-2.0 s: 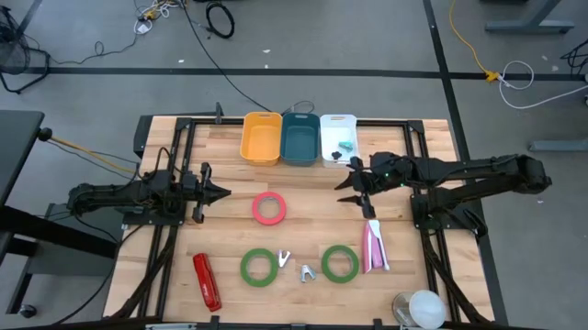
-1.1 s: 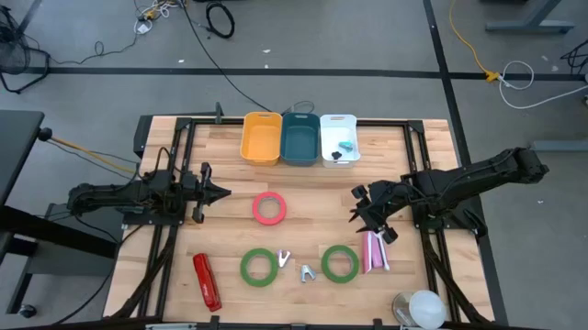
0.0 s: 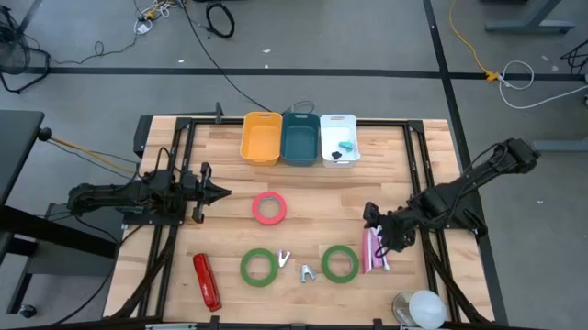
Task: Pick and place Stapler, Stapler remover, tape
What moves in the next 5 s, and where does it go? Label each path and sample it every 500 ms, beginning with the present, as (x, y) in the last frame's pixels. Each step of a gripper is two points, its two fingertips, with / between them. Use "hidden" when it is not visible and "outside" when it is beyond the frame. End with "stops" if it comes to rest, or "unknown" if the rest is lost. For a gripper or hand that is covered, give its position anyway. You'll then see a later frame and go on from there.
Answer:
robot's right gripper: (377, 234)/(365, 227) (378, 231)/(365, 223) (376, 232)/(362, 220) (381, 227)/(367, 213) (384, 228)/(368, 217) (393, 234)/(374, 233) (390, 236)/(371, 236) (385, 232)/(366, 230) (385, 234)/(365, 231) (387, 228)/(369, 226) (382, 227)/(364, 225)

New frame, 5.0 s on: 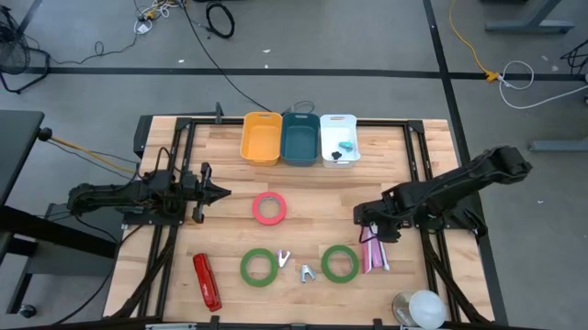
pink and white stapler: (374, 247) (374, 247) (373, 247) (373, 247) (374, 247) (375, 245) (367, 239) (330, 201) (307, 173) (305, 155) (303, 137)
robot's right gripper: (382, 227)/(364, 225) (383, 228)/(364, 228) (383, 229)/(364, 228) (381, 229)/(367, 228) (380, 229)/(367, 228) (381, 227)/(369, 225) (376, 223)/(364, 218) (345, 197)/(337, 186) (325, 175)/(321, 162) (318, 161)/(321, 149) (312, 157)/(321, 149)

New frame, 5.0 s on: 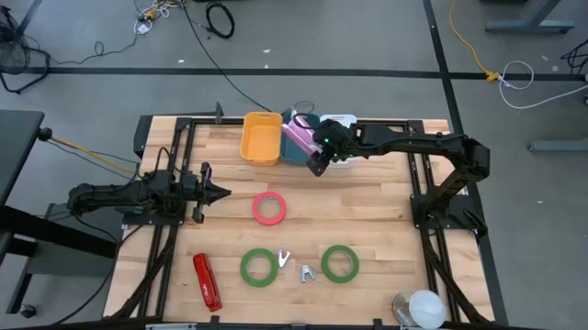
pink and white stapler: (303, 137) (305, 131) (302, 125) stops
robot's right gripper: (312, 157)/(321, 149) (313, 153)/(322, 146) (312, 142)/(319, 132) (311, 142)/(317, 132) (309, 141)/(315, 131) (307, 141)/(314, 131) (307, 142)/(314, 132) (306, 142)/(313, 132) (305, 141)/(312, 131) (305, 139)/(313, 132) (303, 147)/(312, 142)

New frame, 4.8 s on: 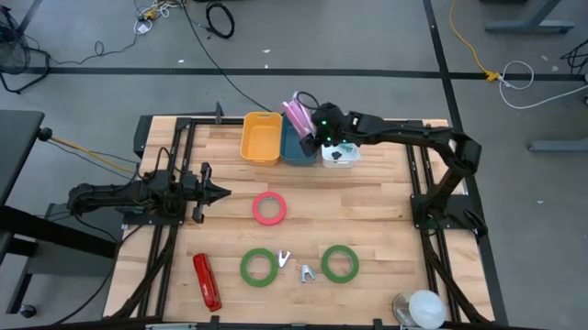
pink and white stapler: (301, 117) (300, 130) (302, 125) (301, 128) (301, 129) (300, 143) stops
robot's right gripper: (304, 141)/(313, 135) (303, 149)/(312, 146) (305, 144)/(315, 140) (305, 148)/(314, 144) (305, 149)/(314, 145) (301, 150)/(315, 145) (297, 144)/(310, 139) (291, 152)/(301, 144) (286, 176)/(293, 163) (299, 209)/(298, 191) (314, 237)/(307, 220)

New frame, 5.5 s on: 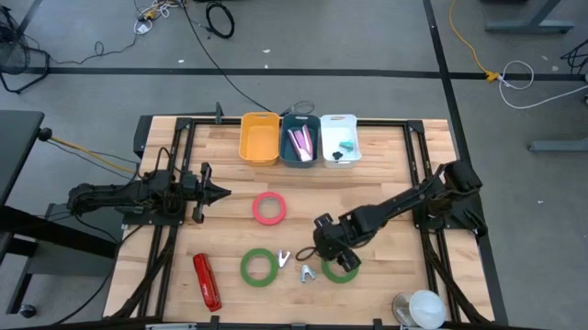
green tape roll: (340, 264) (340, 264) (340, 264) (340, 264) (340, 264) (340, 264) (339, 263) (334, 257) (330, 252) (319, 234) (298, 198)
robot's right gripper: (332, 257)/(322, 242) (338, 255)/(329, 240) (335, 256)/(327, 243) (334, 256)/(329, 248) (333, 255)/(330, 249) (335, 259)/(329, 246) (334, 257)/(330, 247) (333, 255)/(330, 249) (331, 249)/(328, 244) (312, 227)/(310, 221) (293, 192)/(293, 186)

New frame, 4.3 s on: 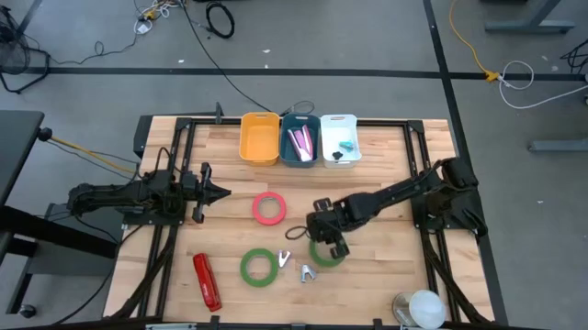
green tape roll: (327, 248) (306, 212) (288, 180) (280, 163) (273, 147) (267, 148) (262, 151) (258, 152) stops
robot's left gripper: (231, 193)/(231, 194) (231, 193)/(231, 194) (231, 193)/(231, 194) (231, 193)/(231, 194) (231, 192)/(231, 193) (220, 183)/(220, 183) (226, 173)/(220, 183) (231, 161)/(227, 177) (251, 157)/(247, 174) (262, 159)/(259, 176) (262, 163)/(261, 173)
robot's right gripper: (322, 237)/(320, 231) (298, 210)/(298, 204) (290, 164)/(292, 157) (286, 137)/(289, 131) (280, 133)/(284, 127) (271, 136)/(274, 130) (268, 136)/(271, 131) (262, 139)/(264, 133) stops

